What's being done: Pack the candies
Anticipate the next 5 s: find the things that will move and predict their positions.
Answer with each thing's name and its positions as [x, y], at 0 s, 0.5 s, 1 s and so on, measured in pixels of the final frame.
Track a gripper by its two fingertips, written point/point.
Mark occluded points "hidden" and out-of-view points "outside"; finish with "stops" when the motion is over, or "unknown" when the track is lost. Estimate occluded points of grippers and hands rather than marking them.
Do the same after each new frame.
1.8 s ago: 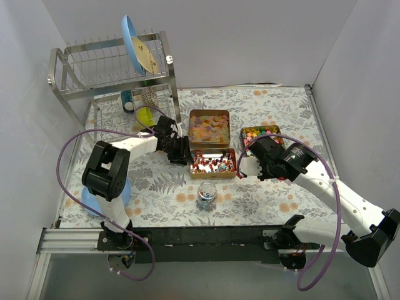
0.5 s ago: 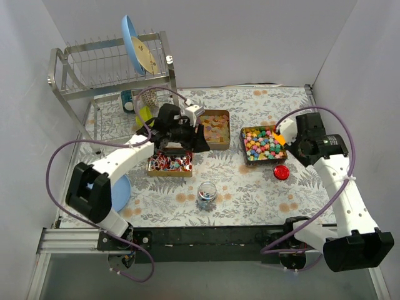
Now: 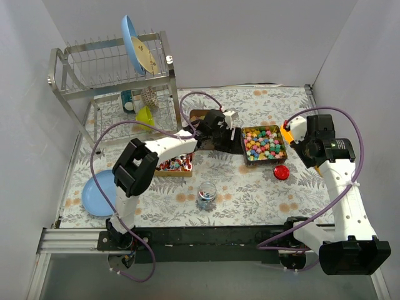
tin of colourful star candies: [263, 145] [258, 149] [252, 153] [244, 158] [231, 165] [224, 168] [221, 164] stops
orange scoop: [298, 146] [297, 148] [296, 149] [295, 150] [294, 149] [292, 149] [287, 150] [269, 148] [245, 145] [238, 145] [236, 147]
robot's left gripper: [232, 150]/[243, 152] [240, 152]/[252, 153] [234, 157]/[242, 158] [211, 157]/[218, 159] [201, 163]/[203, 164] [204, 154]/[205, 155] [206, 144]/[206, 146] [206, 124]/[213, 136] [208, 144]/[214, 147] [210, 146]/[216, 147] [206, 149]/[207, 149]
robot's right gripper: [308, 161]/[314, 157] [307, 167]/[313, 163] [306, 165]/[312, 161] [304, 165]/[310, 161] [302, 163]/[308, 159] [301, 163]/[307, 159] [299, 164]/[305, 160] [283, 159]/[286, 153] [259, 153]/[260, 146] [252, 146]/[253, 139] [253, 152]/[253, 146]

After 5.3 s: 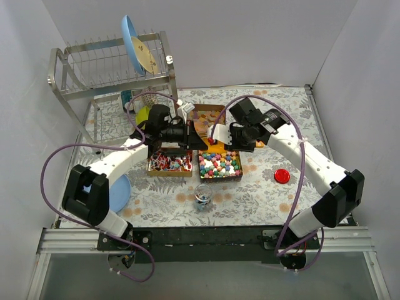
orange scoop: [227, 145] [228, 149] [230, 151] [229, 149] [225, 157] [226, 158] [230, 163] [229, 165] [227, 167] [222, 168] [219, 170]
robot's left gripper: [207, 147]/[208, 147] [204, 145]/[204, 145] [188, 167]/[189, 167] [190, 179]/[191, 179] [195, 177]/[196, 177] [195, 177]/[195, 177] [194, 178]/[195, 178] [196, 178]/[196, 178] [197, 182]/[197, 182] stops
robot's right gripper: [241, 149]/[241, 143] [239, 149]/[239, 142] [251, 145]/[249, 140] [252, 137]/[250, 132] [239, 148]/[236, 142] [250, 144]/[247, 139] [255, 147]/[251, 142] [254, 149]/[250, 144] [251, 154]/[247, 149] [240, 161]/[237, 156] [236, 171]/[234, 166]

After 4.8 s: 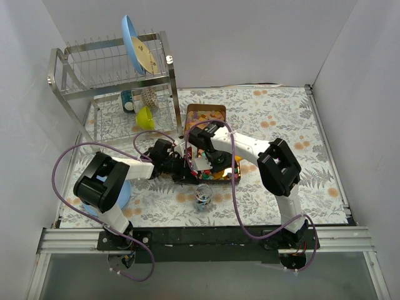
tin of colourful star candies: [218, 164] [217, 164] [213, 164] [210, 165] [210, 166] [213, 167] stops
orange scoop: [219, 169] [219, 170] [217, 170] [215, 171] [215, 170] [218, 166] [220, 157] [225, 161] [226, 170] [226, 173] [224, 176]
robot's left gripper: [199, 183]/[199, 182] [198, 183]/[198, 183] [194, 177]/[195, 177] [185, 165]/[188, 166] [172, 148]/[176, 148] [168, 148]/[172, 147] [167, 151]/[172, 151] [167, 157]/[172, 156] [166, 156]/[171, 156] stops
robot's right gripper: [235, 166]/[233, 161] [235, 174]/[234, 169] [229, 174]/[228, 169] [226, 177]/[225, 172] [227, 174]/[227, 169] [231, 173]/[231, 167] [232, 161]/[231, 156] [241, 165]/[240, 158] [242, 170]/[240, 164] stops

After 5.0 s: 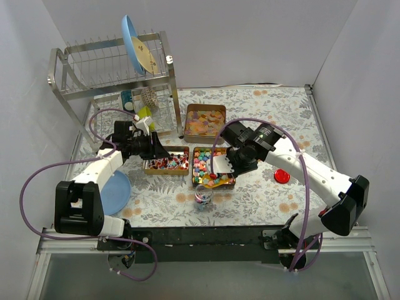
orange scoop: [224, 176] [224, 175] [224, 177] [223, 177] [223, 177] [222, 171] [205, 152] [220, 159] [234, 162] [233, 161] [223, 163]
robot's left gripper: [164, 156]/[169, 155] [163, 156]/[168, 155] [163, 156]/[168, 155] [163, 157]/[168, 156] [163, 156]/[168, 155] [168, 156]/[169, 156] [180, 154]/[180, 154] [181, 148]/[181, 148] [175, 167]/[176, 166] stops
robot's right gripper: [244, 169]/[241, 163] [244, 168]/[241, 162] [244, 167]/[241, 161] [244, 166]/[240, 160] [242, 165]/[238, 159] [239, 159]/[235, 152] [224, 154]/[222, 147] [227, 158]/[225, 152] [249, 162]/[248, 156] [244, 160]/[243, 155] [236, 164]/[235, 158]

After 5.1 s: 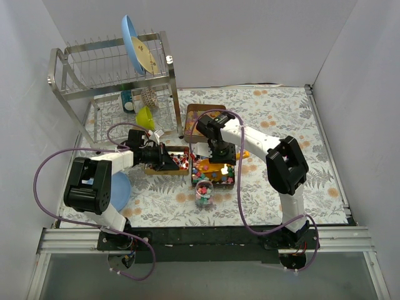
orange scoop: [219, 164] [212, 165] [213, 161] [221, 159] [227, 159] [227, 171] [224, 174] [222, 174] [235, 154] [253, 128] [266, 111]
robot's left gripper: [178, 168]/[179, 168] [177, 166]/[178, 166] [176, 158]/[177, 158] [172, 157]/[175, 156] [171, 160]/[175, 158] [171, 156]/[176, 155] [170, 156]/[175, 155] [170, 156]/[175, 155] [173, 157]/[176, 156] [198, 159]/[199, 160] [219, 161]/[220, 162]
robot's right gripper: [234, 164]/[233, 159] [224, 168]/[224, 163] [226, 166]/[226, 161] [235, 164]/[234, 158] [246, 160]/[245, 154] [248, 165]/[245, 158] [246, 162]/[242, 156] [244, 159]/[241, 153] [244, 157]/[242, 150] [263, 129]/[267, 123] [275, 124]/[280, 118]

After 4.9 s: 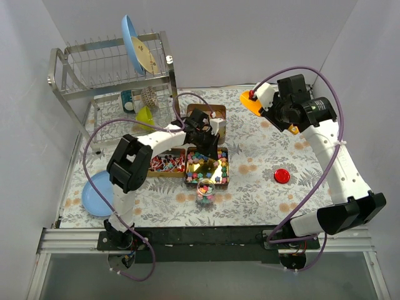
tin of colourful star candies: [207, 167] [224, 166] [238, 162] [241, 160] [242, 160] [247, 160] [255, 160] stops
tin of orange gummies: [205, 124] [205, 124] [205, 124] [205, 124] [205, 124] [205, 124] [205, 124] [205, 124] [205, 127] [207, 141] [209, 157]
orange scoop: [264, 111] [271, 111] [278, 106] [282, 102] [282, 100] stops
robot's left gripper: [217, 159]/[218, 159] [241, 161]/[242, 162] [256, 143]/[262, 147] [240, 141]/[247, 144] [211, 150]/[212, 150] [227, 151]/[228, 151] [228, 146]/[235, 150] [216, 124]/[222, 131] [214, 137]/[218, 142] [218, 153]/[220, 155] [221, 173]/[225, 177]
robot's right gripper: [275, 123]/[280, 118] [278, 128]/[282, 123] [291, 118]/[296, 113] [296, 116]/[301, 111] [295, 110]/[300, 106] [294, 111]/[300, 106] [295, 111]/[301, 106] [292, 111]/[298, 107] stops

